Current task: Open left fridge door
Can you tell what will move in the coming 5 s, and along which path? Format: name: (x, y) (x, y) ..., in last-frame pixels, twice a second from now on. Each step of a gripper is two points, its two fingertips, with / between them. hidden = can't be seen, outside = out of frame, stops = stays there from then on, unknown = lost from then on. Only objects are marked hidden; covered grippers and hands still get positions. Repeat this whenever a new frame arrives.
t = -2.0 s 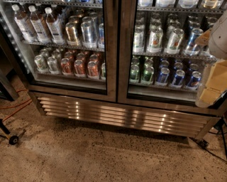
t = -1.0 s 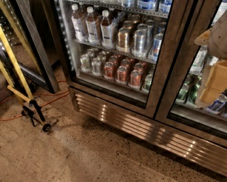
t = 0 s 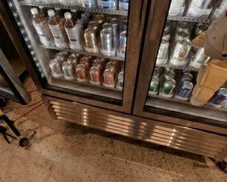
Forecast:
robot gripper: (192, 43)/(195, 103) (175, 52)/(179, 108) (168, 56)/(174, 109) (170, 59)/(185, 109) (167, 58)/(185, 107) (163, 58)/(182, 106) (153, 58)/(174, 105) (141, 58)/(160, 105) (142, 57)/(160, 105) (148, 56)/(158, 107) (151, 55)/(156, 108)

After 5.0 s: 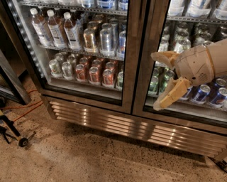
robot gripper: (151, 55)/(156, 108) (150, 56)/(156, 107) (147, 57)/(156, 107) (143, 59)/(156, 106) (143, 52)/(159, 100) (145, 41)/(164, 90) (145, 37)/(165, 87) (148, 31)/(156, 82) (148, 28)/(152, 79) (148, 24)/(149, 73) (148, 16)/(143, 60)

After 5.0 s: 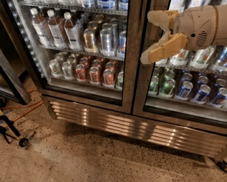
steel-framed glass fridge door: (83, 49) (83, 49) (83, 50) (82, 51) (82, 53) (82, 53) (82, 53) (99, 53) stops
robot gripper: (148, 16)/(143, 60) (147, 15)/(143, 58) (146, 15)/(143, 56) (145, 15)/(141, 55) (144, 15)/(140, 54) (145, 13)/(138, 50) (144, 10)/(134, 43) (156, 11)/(135, 39) (156, 11)/(132, 36) (155, 12)/(131, 25) (154, 13)/(134, 21)

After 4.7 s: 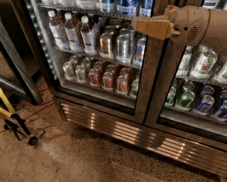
steel-framed glass fridge door: (99, 53) (99, 53) (95, 53) (86, 53) (66, 55) (50, 57) (49, 58) (43, 61) (29, 71) (15, 80) (10, 87)
robot gripper: (155, 13)/(132, 22) (154, 13)/(135, 21) (136, 16)/(131, 19) (133, 18)/(131, 21) (132, 19)/(130, 22) (130, 19)/(129, 22) (130, 26)/(128, 29) (130, 37)/(129, 39) (129, 44)/(128, 46) (129, 52)/(127, 54) (128, 54)/(127, 57)

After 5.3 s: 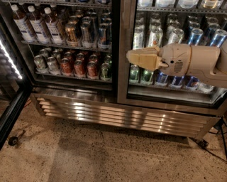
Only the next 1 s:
steel-framed glass fridge door: (10, 90) (11, 94) (11, 98)
robot gripper: (128, 54)/(127, 57) (130, 52)/(125, 60) (132, 49)/(123, 64)

